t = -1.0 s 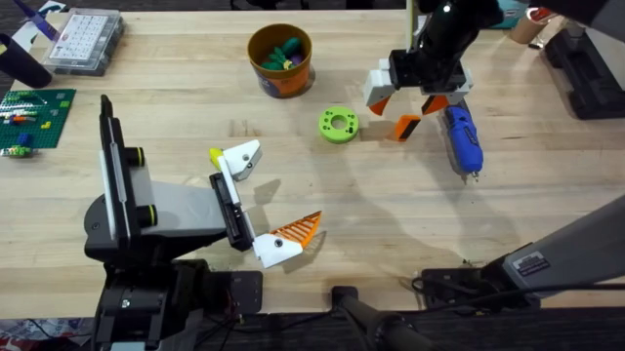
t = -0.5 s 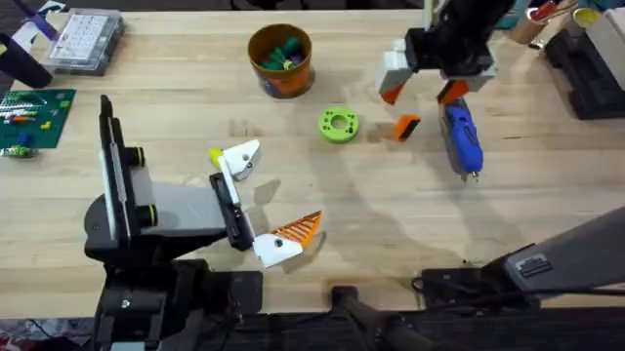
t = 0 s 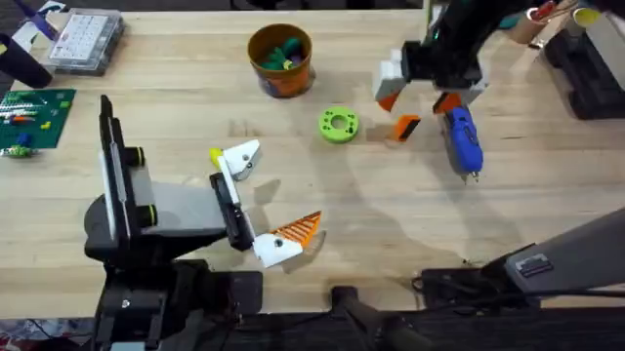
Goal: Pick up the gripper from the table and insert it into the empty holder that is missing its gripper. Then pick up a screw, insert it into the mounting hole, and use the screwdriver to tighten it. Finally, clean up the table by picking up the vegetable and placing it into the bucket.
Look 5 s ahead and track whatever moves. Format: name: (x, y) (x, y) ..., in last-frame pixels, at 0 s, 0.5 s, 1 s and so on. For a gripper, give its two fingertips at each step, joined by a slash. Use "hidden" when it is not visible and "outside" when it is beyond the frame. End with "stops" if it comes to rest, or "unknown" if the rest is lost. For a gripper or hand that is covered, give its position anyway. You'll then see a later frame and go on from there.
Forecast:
orange gripper finger with black pad: (405, 128) (405, 128) (405, 128) (404, 127) (402, 127) (401, 127) (402, 126) (406, 118) (419, 86) (406, 20) (376, 26)
robot's right gripper: (388, 107)/(433, 110) (387, 124)/(427, 127) (383, 125)/(423, 129) (384, 122)/(419, 125) (389, 124)/(412, 126) (401, 125)/(401, 125) (401, 125)/(401, 125) (406, 123)/(406, 123) (422, 86)/(422, 86) (422, 22)/(422, 22) (373, 36)/(373, 36)

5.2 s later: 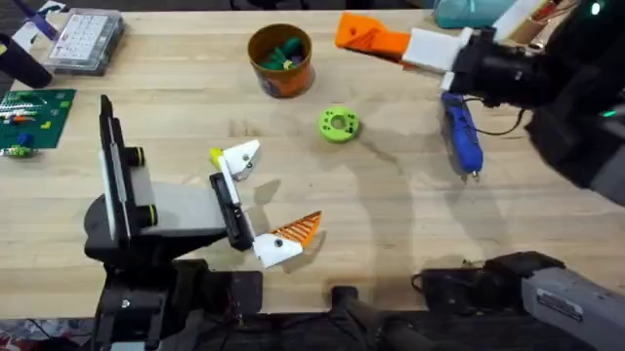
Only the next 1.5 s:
orange gripper finger with black pad: (362, 36) (347, 85) (323, 131) (313, 146)
robot's right gripper: (374, 45)/(374, 45) (360, 95)/(360, 95) (338, 132)/(338, 132) (329, 148)/(329, 148)

